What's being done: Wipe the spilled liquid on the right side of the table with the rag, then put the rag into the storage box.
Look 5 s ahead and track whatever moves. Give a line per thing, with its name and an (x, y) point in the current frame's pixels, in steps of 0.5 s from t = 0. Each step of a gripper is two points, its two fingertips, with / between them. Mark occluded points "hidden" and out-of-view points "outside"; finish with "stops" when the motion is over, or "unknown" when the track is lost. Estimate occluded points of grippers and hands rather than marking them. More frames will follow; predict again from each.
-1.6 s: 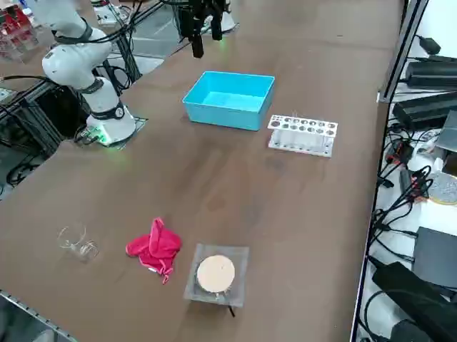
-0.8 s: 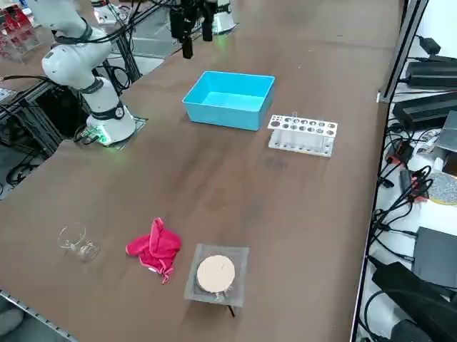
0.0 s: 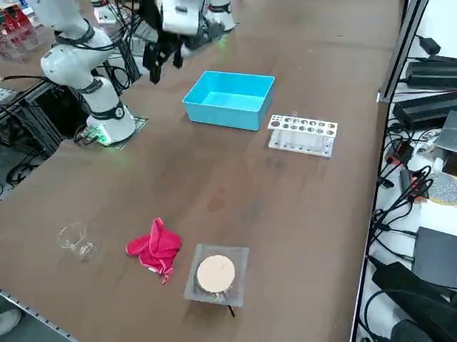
pink rag: (156, 249) (156, 249) (156, 249) (156, 249) (156, 249) (156, 249) (157, 248) (157, 248) (170, 232) (195, 203) (220, 173)
gripper: (154, 84)/(177, 69) (155, 148)/(170, 128) (153, 206)/(166, 185) (148, 231)/(159, 210) (155, 234)/(165, 214) (156, 233)/(163, 219) (159, 229)/(159, 228) (158, 225)/(158, 224) (172, 193)/(172, 193) (217, 161)/(217, 161) (249, 122)/(249, 122)

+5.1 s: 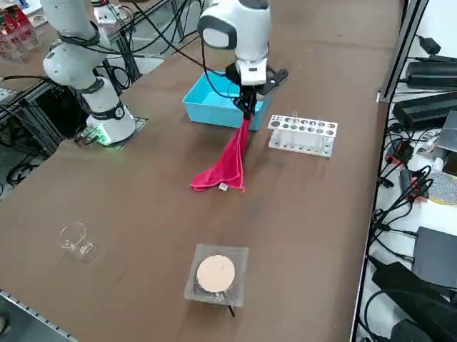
pink rag: (226, 165) (227, 164) (228, 163) (223, 173) (213, 194) (196, 218) (178, 242) (188, 232) (207, 210) (221, 191) (230, 174)
gripper: (249, 115)/(249, 115) (240, 101)/(240, 101) (224, 140)/(225, 140) (212, 188)/(212, 188) (187, 241)/(187, 241) (150, 273)/(150, 273) (129, 284)/(129, 283) (184, 222)/(185, 221) (224, 172)/(225, 172) (248, 134)/(249, 134) (255, 118)/(255, 118)

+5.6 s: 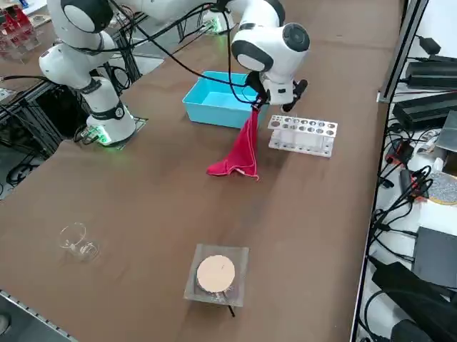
pink rag: (241, 153) (236, 163) (231, 172) (221, 189) (197, 221) (180, 238) (169, 247) (177, 231) (197, 188) (212, 136) (223, 95)
gripper: (257, 107)/(258, 107) (241, 130)/(241, 130) (226, 165)/(226, 165) (193, 208)/(193, 208) (163, 251)/(163, 250) (128, 282)/(128, 281) (124, 285)/(125, 284) (157, 212)/(157, 211) (192, 142)/(192, 142) (202, 62)/(203, 61) (201, 55)/(202, 55)

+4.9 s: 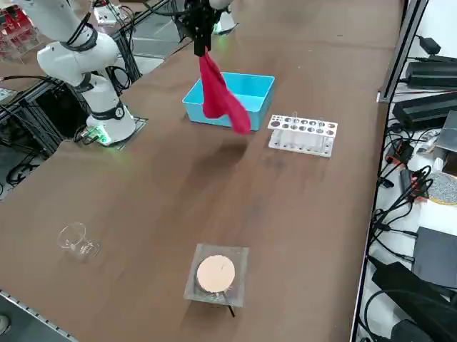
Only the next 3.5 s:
pink rag: (221, 97) (229, 88) (237, 79) (236, 74) (232, 70) (226, 68) (227, 82) (229, 102)
gripper: (202, 53)/(203, 53) (199, 51)/(200, 50) (220, 24)/(220, 24) (232, 3)/(232, 3) (224, 12)/(224, 12) (220, 18)/(221, 17) (215, 24)/(226, 13) (216, 30)/(234, 17)

